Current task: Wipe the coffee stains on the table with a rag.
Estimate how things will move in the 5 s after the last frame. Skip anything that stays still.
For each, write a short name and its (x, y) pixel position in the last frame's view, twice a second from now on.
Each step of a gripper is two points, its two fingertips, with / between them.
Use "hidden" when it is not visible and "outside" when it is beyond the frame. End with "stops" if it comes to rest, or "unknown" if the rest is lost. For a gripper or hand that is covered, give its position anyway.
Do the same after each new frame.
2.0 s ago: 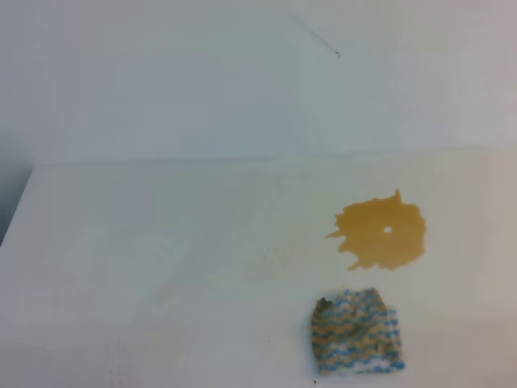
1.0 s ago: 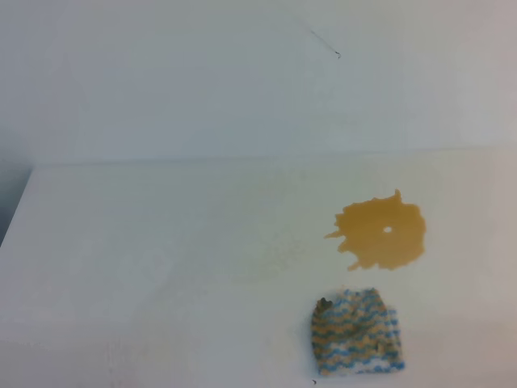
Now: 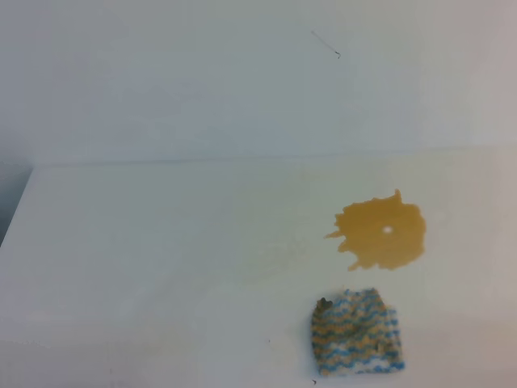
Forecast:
blue and orange zigzag rag: (356, 334) (356, 334) (356, 334) (356, 334) (356, 334) (358, 334) (361, 334) (364, 335) (392, 299) (437, 241) (403, 217)
black robot gripper: outside outside outside outside (502, 281)/(498, 264) (474, 297)/(469, 281) (428, 322)/(420, 309) (381, 348)/(372, 337) (390, 315)/(381, 306) (436, 244)/(429, 236) (403, 217)/(396, 209)

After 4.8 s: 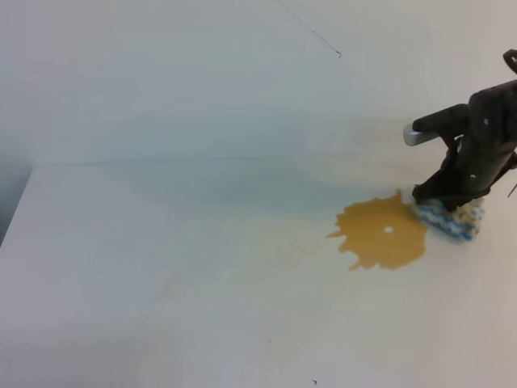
blue and orange zigzag rag: (448, 213) (335, 223) (403, 212) (425, 238) (276, 270) (331, 253) (447, 224) (443, 252) (359, 299) (268, 333) (314, 306)
black robot gripper: (449, 210)/(443, 203) (333, 226)/(326, 217) (399, 215)/(392, 207) (421, 240)/(415, 232) (257, 285)/(249, 276) (319, 264)/(311, 255) (449, 224)/(441, 216) (445, 255)/(437, 246) (349, 313)/(340, 303) (250, 356)/(241, 346) (308, 319)/(299, 309)

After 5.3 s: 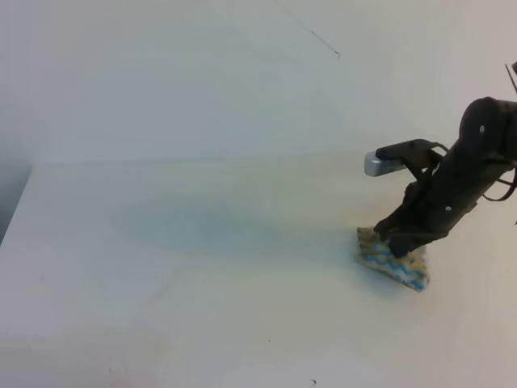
blue and orange zigzag rag: (394, 257) (362, 282) (357, 286) stops
black robot gripper: (397, 256)/(389, 246) (364, 282)/(356, 271) (377, 238)/(361, 216) (511, 104)/(501, 81) outside outside outside outside outside outside outside

